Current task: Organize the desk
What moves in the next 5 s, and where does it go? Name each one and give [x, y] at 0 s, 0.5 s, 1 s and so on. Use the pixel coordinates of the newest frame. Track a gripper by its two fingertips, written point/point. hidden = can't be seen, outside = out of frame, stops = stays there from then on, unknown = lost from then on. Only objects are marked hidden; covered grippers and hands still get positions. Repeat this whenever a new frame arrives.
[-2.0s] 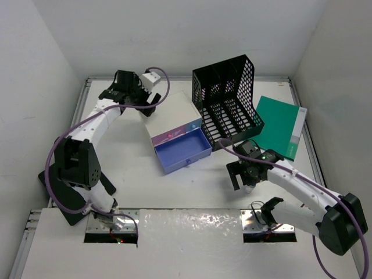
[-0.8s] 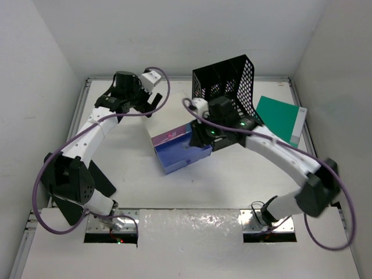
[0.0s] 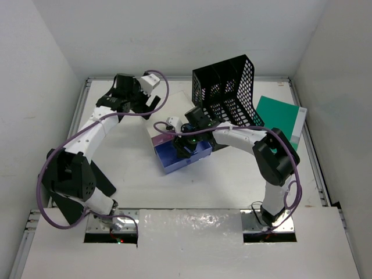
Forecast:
wide blue drawer: [183, 151] [182, 150] [181, 149] [177, 141] [174, 135] stops
robot's left gripper: [137, 98]/[153, 111] [139, 101]/[154, 113] [141, 98]/[156, 111] [144, 96]/[158, 109] [145, 96]/[159, 109] [144, 96]/[158, 110] [111, 87]/[131, 98] [38, 178]/[61, 180] [75, 195]/[89, 208] [78, 194]/[89, 210] [85, 199]/[91, 213]
robot's right gripper: [178, 157]/[182, 146] [183, 147]/[189, 136] [200, 167]/[200, 167] [188, 153]/[189, 153] [181, 138]/[181, 138] [194, 119]/[204, 114] [210, 130]/[224, 124] [176, 157]/[183, 144] [170, 164]/[176, 151] [168, 163]/[174, 150] [168, 161]/[175, 148]

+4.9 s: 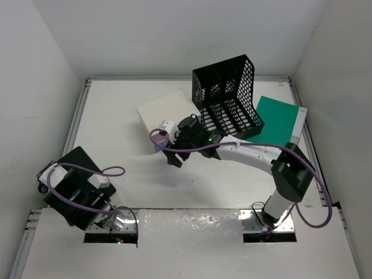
wide blue drawer: [173, 134] [173, 134] [172, 133] [169, 131] [166, 130] stops
white drawer box: [169, 120] [169, 120] [168, 118] [166, 116] [163, 114] stops
black clipboard: [77, 186] [77, 184] [76, 173] [76, 163] [83, 158] [89, 156] [89, 157] [90, 157] [103, 162] [119, 163] [133, 155]
robot's left gripper: [84, 199]/[90, 214] [86, 204]/[90, 212] [88, 195]/[90, 199] [89, 180]/[92, 183] [92, 179]/[95, 183] [98, 181]/[100, 185] [100, 180]/[102, 184] [101, 181]/[101, 182] [67, 138]/[82, 158] [115, 99]/[125, 122] [128, 104]/[135, 127]
robot's right gripper: [169, 162]/[175, 149] [169, 160]/[175, 147] [168, 159]/[175, 146] [139, 152]/[147, 144] [121, 147]/[133, 143] [118, 153]/[130, 150] [114, 168]/[125, 167] [117, 167]/[117, 167] [129, 164]/[129, 164] [150, 157]/[150, 157] [164, 151]/[164, 151]

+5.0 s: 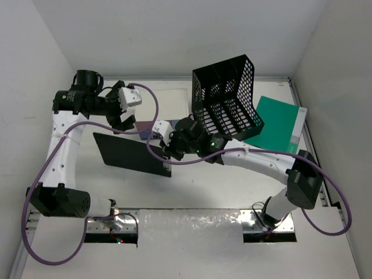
black clipboard: [134, 155] [136, 158] [138, 159] [140, 150] [143, 145] [143, 138] [146, 127] [172, 110] [184, 106] [200, 100] [222, 76]
robot's left gripper: [128, 104]/[135, 127] [140, 126]/[140, 149] [145, 135]/[143, 155] [143, 109]/[144, 132] [145, 128]/[146, 147] [146, 145]/[146, 145] [146, 126]/[146, 127] [159, 106]/[159, 107] [168, 109]/[168, 110] [145, 74]/[164, 90] [122, 77]/[146, 89]
robot's right gripper: [164, 151]/[164, 151] [168, 153]/[168, 152] [171, 151]/[171, 150] [172, 147]/[172, 147] [171, 148]/[172, 147] [171, 152]/[176, 137] [206, 136]/[223, 118] [199, 131]/[211, 111] [197, 114]/[198, 110] [210, 103]/[210, 102] [227, 79]/[227, 79]

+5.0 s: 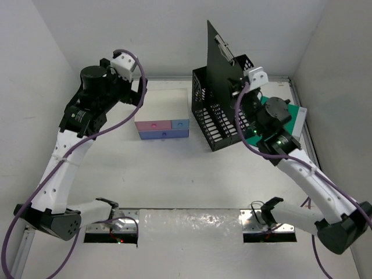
black clipboard: [223, 76] [215, 93] [221, 99] [223, 103] stops
green folder: [277, 127] [277, 127] [277, 127] [277, 127] [277, 127] [277, 127] [277, 127] [276, 126] [274, 124] [273, 124] [270, 121]
robot's left gripper: [123, 77]/[147, 89] [117, 81]/[141, 93] [118, 86]/[142, 99] [127, 92]/[148, 106] [129, 95]/[149, 108] [130, 96]/[149, 109] [127, 101]/[146, 113] [121, 95]/[142, 106] [122, 91]/[143, 102] [130, 97]/[149, 109] [133, 99]/[151, 111]
robot's right gripper: [228, 78]/[228, 78] [219, 93]/[219, 93] [216, 103]/[237, 98] [281, 134]/[291, 141] [273, 139]/[284, 150] [279, 152]/[283, 162] [285, 152]/[285, 160] [291, 151]/[290, 155] [288, 155]/[288, 155] [285, 147]/[287, 154] [285, 145]/[285, 147]

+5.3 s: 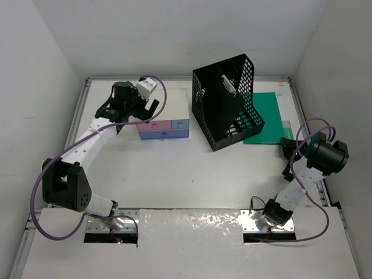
green folder: [268, 118] [270, 117] [276, 118] [281, 119] [281, 119] [282, 121] [283, 121] [285, 121] [286, 126] [281, 134] [266, 135]
robot's left gripper: [134, 100]/[152, 112] [136, 102]/[153, 115] [150, 98]/[165, 114] [169, 103]/[181, 124] [186, 114]/[195, 135] [230, 130]/[234, 152] [256, 135]/[259, 156] [270, 138]/[274, 159] [281, 138]/[281, 140] [271, 130]/[271, 132] [243, 139]/[243, 142]
robot's right gripper: [282, 139]/[282, 141] [284, 135]/[284, 135] [294, 128]/[294, 128] [287, 135]/[287, 136] [280, 138]/[280, 138] [281, 139]/[282, 139] [284, 138]/[284, 138] [284, 138]/[285, 138] [290, 134]/[290, 134] [319, 102]/[352, 114] [293, 117]/[331, 112]

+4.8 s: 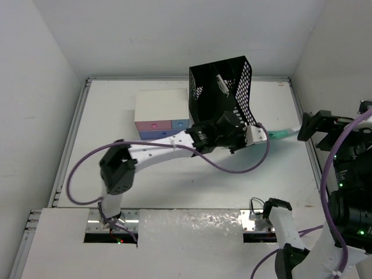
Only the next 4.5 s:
green folder: [273, 136] [249, 136] [210, 140] [207, 138] [212, 136] [229, 125] [253, 77] [271, 68] [276, 75] [264, 78]
robot's left gripper: [249, 141]/[250, 144] [215, 125]/[215, 128] [192, 135]/[192, 138] [196, 134]/[196, 137] [208, 128]/[208, 131] [193, 90]/[205, 118] [138, 67]/[165, 85] [148, 83]/[169, 101] [134, 87]/[156, 103] [116, 89]/[140, 101]
robot's right gripper: [309, 111]/[346, 117] [266, 140]/[297, 117] [248, 147]/[263, 120] [243, 139]/[250, 114] [221, 138]/[222, 126] [233, 126]/[234, 124] [278, 72]/[281, 71] [275, 74]/[277, 74] [280, 81]/[282, 82] [267, 82]/[269, 82]

